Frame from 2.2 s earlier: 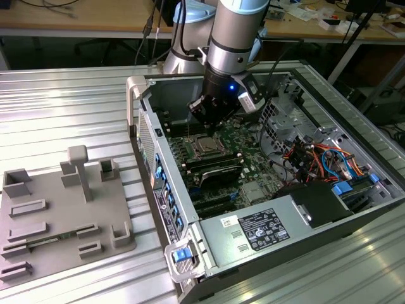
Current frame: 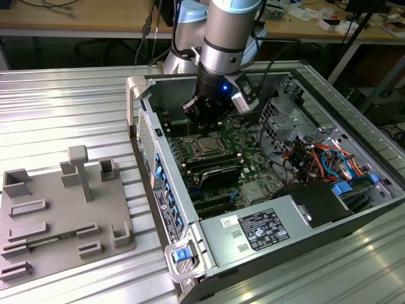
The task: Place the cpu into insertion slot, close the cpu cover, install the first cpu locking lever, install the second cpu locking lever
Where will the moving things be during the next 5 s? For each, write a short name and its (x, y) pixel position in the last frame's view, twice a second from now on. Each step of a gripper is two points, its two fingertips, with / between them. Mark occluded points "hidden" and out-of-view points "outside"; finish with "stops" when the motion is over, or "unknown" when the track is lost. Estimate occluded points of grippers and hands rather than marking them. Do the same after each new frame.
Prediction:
metal cpu locking lever: (189, 128) (189, 128) (189, 128) (189, 128) (189, 128) (192, 128) (196, 129) stops
gripper: (206, 131)/(205, 131) (192, 127)/(192, 127) (188, 123)/(188, 123) (187, 121)/(187, 121) (189, 120)/(189, 120) (192, 119)/(192, 119) (195, 118)/(194, 118) (196, 118)/(195, 118) (197, 119)/(197, 119) (200, 120)/(200, 120) (203, 122)/(202, 122)

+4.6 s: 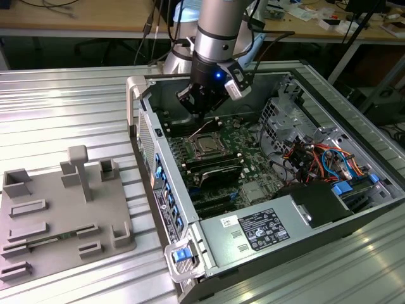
gripper: (200, 121)/(200, 121) (203, 122)/(203, 122) (206, 122)/(206, 122) (207, 123)/(207, 123) (209, 125)/(208, 125) (211, 126)/(210, 126) stops

